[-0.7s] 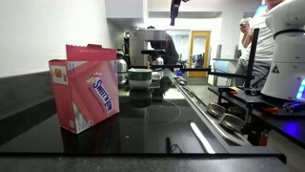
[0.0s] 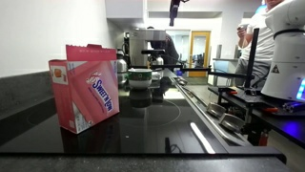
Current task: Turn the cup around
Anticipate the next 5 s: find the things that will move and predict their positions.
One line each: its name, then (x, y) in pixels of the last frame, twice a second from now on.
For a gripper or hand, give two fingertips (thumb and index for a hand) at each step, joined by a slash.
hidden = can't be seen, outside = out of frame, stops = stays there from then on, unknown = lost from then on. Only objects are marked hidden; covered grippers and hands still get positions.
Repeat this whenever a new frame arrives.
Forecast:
green and white cup: (140, 79) (140, 79) (140, 79) (140, 79) (140, 79) (141, 78) (140, 79) (146, 79) (150, 79) stops
human hand: (244, 28)/(238, 29) (239, 41)/(234, 42) (237, 46)/(233, 49) (238, 48)/(234, 51) (239, 48)/(234, 52) (240, 47)/(236, 50) (244, 42)/(241, 45) (245, 42)/(247, 44) (246, 42)/(245, 46) (245, 39)/(241, 44) (246, 34)/(241, 36)
gripper: (171, 26)/(174, 18) (153, 47)/(157, 44) (141, 68)/(143, 70) (139, 76)/(140, 80) (138, 80)/(138, 81) (137, 79)/(138, 80) (137, 79)/(139, 80) (150, 73)/(153, 74) (162, 72)/(166, 72) (160, 70)/(164, 70) (158, 63)/(168, 63)

